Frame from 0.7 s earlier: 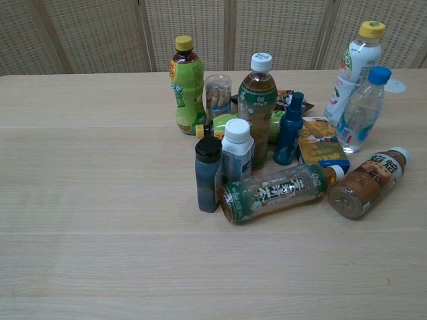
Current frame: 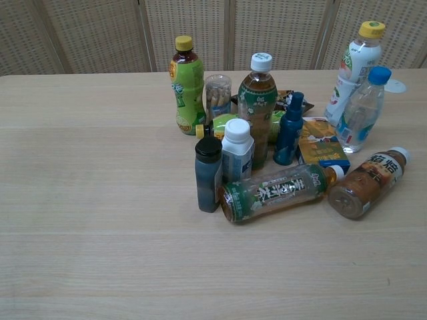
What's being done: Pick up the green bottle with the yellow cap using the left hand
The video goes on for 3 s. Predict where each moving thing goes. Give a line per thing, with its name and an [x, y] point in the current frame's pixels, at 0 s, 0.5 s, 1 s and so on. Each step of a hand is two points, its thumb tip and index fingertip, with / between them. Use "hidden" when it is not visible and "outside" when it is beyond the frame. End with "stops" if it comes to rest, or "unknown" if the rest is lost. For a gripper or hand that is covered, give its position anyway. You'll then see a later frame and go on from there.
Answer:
green bottle with yellow cap: [188, 88] [188, 88] [188, 88] [189, 87] [183, 65] [167, 23] hidden
left robot hand: outside [83, 79]/[90, 26] [164, 86]/[162, 45] [199, 87]/[190, 55] [194, 52]/[179, 35] [171, 1]/[154, 0] outside

